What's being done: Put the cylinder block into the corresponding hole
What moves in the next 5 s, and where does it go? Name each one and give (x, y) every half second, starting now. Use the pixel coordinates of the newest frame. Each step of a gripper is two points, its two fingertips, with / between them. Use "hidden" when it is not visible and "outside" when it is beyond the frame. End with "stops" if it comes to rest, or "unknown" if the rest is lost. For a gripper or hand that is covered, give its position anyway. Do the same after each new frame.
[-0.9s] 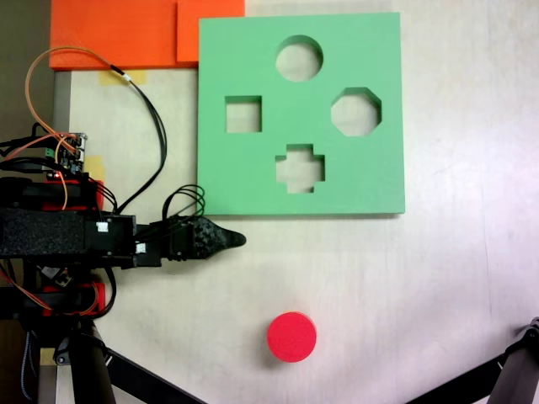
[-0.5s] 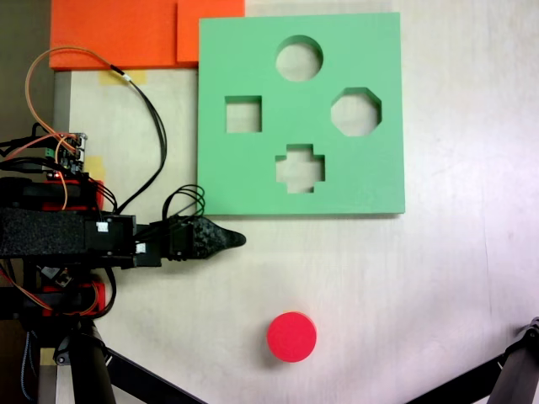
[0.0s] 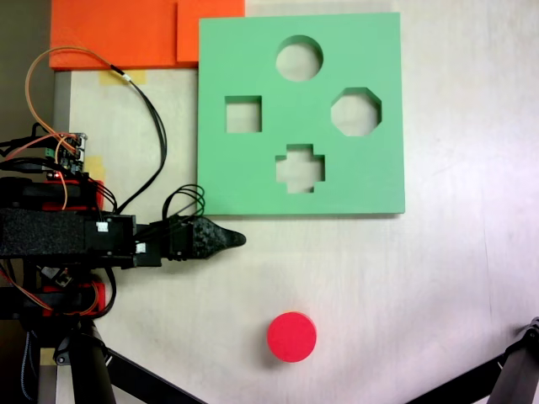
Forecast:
red cylinder block: (291, 337) (291, 337) (291, 337) (291, 337) (291, 337) (291, 337) (296, 336) (318, 337) (322, 338) (333, 334) (323, 327)
gripper: (241, 241)/(208, 240) (251, 256)/(225, 243) (246, 294)/(241, 258) (245, 334)/(255, 274) (274, 357)/(285, 296) (295, 370)/(306, 309) (308, 363)/(317, 312) (314, 347)/(318, 314) (327, 366)/(339, 316) (343, 363)/(354, 320) (338, 356)/(346, 317)

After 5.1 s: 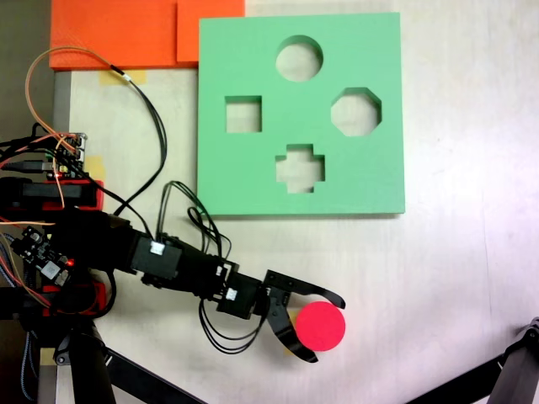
red cylinder block: (320, 326) (303, 228) (299, 159) (295, 90) (295, 46) (300, 43) (299, 49) stops
gripper: (332, 352)/(341, 312) (315, 245)/(317, 208) (312, 111)/(289, 93) (317, 54)/(287, 48) (325, 33)/(294, 31) (332, 30)/(301, 28) (331, 47)/(287, 48) (310, 92)/(276, 75) (306, 229)/(286, 223) (241, 246)/(212, 243) (241, 247)/(207, 243)

